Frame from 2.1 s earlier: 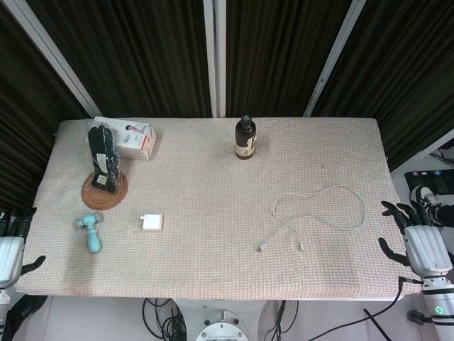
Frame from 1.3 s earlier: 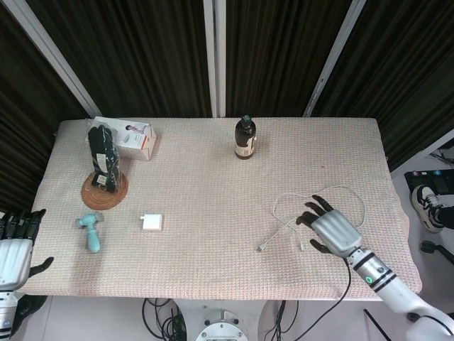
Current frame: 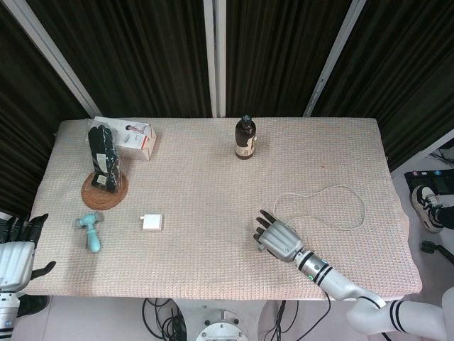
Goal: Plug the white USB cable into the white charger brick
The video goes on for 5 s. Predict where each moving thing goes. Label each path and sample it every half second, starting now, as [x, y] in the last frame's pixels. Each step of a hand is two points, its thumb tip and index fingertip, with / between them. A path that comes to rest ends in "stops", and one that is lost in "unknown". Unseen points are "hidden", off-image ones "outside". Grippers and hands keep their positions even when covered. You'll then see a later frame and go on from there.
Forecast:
white charger brick: [152, 222] [152, 222] [152, 222] [152, 222] [152, 222] [152, 222] [152, 222] [153, 222] [157, 215] [167, 201] [179, 193]
white USB cable: [316, 214] [316, 214] [316, 213] [319, 210] [322, 207] [323, 207] [323, 207] [323, 207] [323, 207] [313, 207] [298, 207]
left robot hand: [55, 263]/[48, 215] [54, 264]/[46, 216] [57, 259]/[52, 212] [98, 241]/[108, 197] [136, 233]/[151, 195] [143, 234]/[153, 206] [146, 232]/[154, 210] [147, 231]/[155, 211] [152, 225]/[158, 205] [164, 212]/[166, 191] [176, 205]/[176, 183]
right robot hand: [265, 249]/[256, 239] [264, 249]/[255, 240] [265, 245]/[257, 236] [279, 230]/[273, 222] [301, 210]/[297, 203] [307, 210]/[302, 203] [309, 210]/[306, 204] [310, 211]/[307, 204] [305, 207]/[301, 201] [274, 198]/[271, 192] [240, 192]/[236, 186]

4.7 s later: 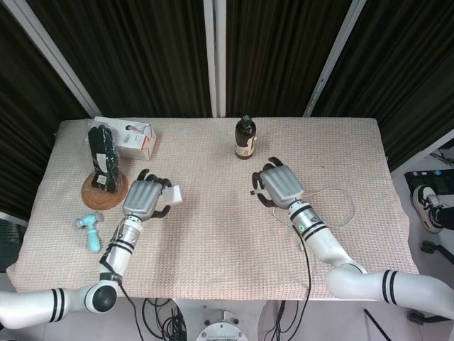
white charger brick: [172, 195] [182, 192] [187, 190] [188, 190] [189, 190] [190, 190] [190, 189] [189, 190] [189, 190] [187, 190] [177, 195]
white USB cable: [307, 208] [294, 207] [286, 206] [284, 205] [283, 205] [282, 205] [282, 205] [282, 205] [282, 205] [280, 206] [273, 209]
left robot hand: [169, 207]/[170, 185] [179, 204]/[179, 182] [184, 202]/[183, 180] [185, 201]/[184, 180] [186, 201]/[185, 180] [187, 202]/[186, 180] [186, 201]/[186, 179] [185, 200]/[186, 179] [184, 201]/[186, 180] [181, 201]/[184, 180] [170, 205]/[174, 184]
right robot hand: [259, 195]/[255, 188] [230, 191]/[226, 184] [215, 189]/[211, 182] [210, 188]/[206, 182] [207, 189]/[203, 182] [205, 189]/[202, 183] [204, 189]/[201, 183] [203, 190]/[200, 184] [202, 191]/[199, 185] [209, 200]/[198, 168] [236, 198]/[222, 152]

